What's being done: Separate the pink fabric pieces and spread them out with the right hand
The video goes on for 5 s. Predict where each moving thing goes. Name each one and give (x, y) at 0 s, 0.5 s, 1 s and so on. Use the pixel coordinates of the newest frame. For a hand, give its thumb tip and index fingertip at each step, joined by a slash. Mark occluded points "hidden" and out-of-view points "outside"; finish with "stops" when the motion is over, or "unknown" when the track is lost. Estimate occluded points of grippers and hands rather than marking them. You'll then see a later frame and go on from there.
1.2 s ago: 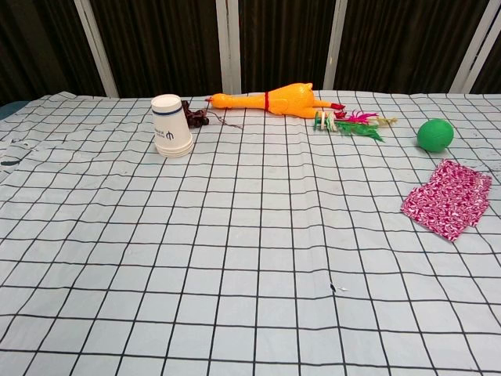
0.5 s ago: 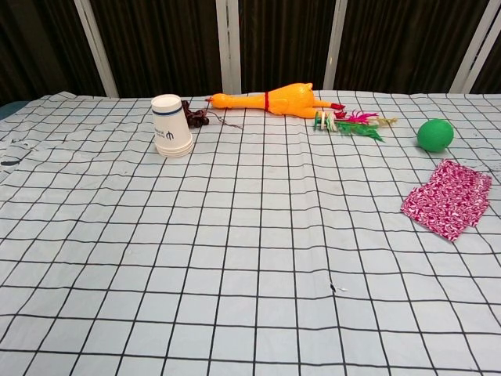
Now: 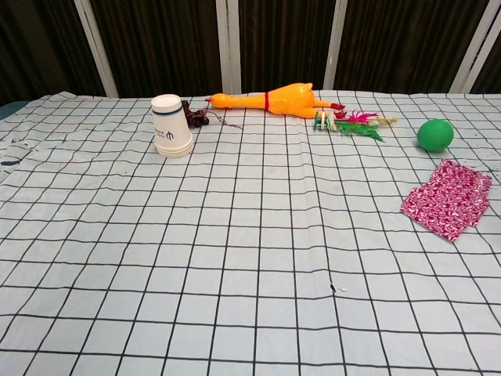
pink patterned fabric piece: (435, 216) (435, 216) (435, 216) (435, 216) (435, 216) (434, 220) (425, 230) (423, 232) (422, 233) (416, 238) (410, 243)
right robot hand: outside (499, 200)/(464, 164) (496, 212)/(450, 180) (488, 229)/(433, 201) (481, 238)/(429, 213) (478, 246)/(427, 221) (470, 256)/(416, 230) (468, 253)/(413, 227) (467, 253)/(413, 226) (463, 259)/(409, 232) (468, 244)/(416, 218)

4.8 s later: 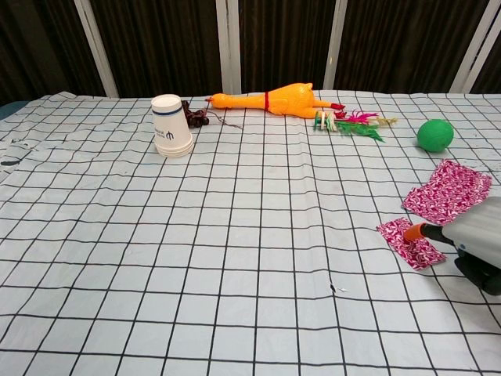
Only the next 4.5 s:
pink patterned fabric piece: (434, 208) (434, 208) (434, 208) (429, 208) (411, 204) (388, 199) (363, 193) (350, 189) stops
right robot hand: (459, 262)/(405, 237) (480, 226)/(430, 200) (489, 228)/(441, 203) (474, 230)/(429, 208) (449, 227)/(408, 204) (415, 221)/(380, 201) (390, 211)/(356, 192) (381, 196)/(349, 175) (456, 182)/(410, 144) outside

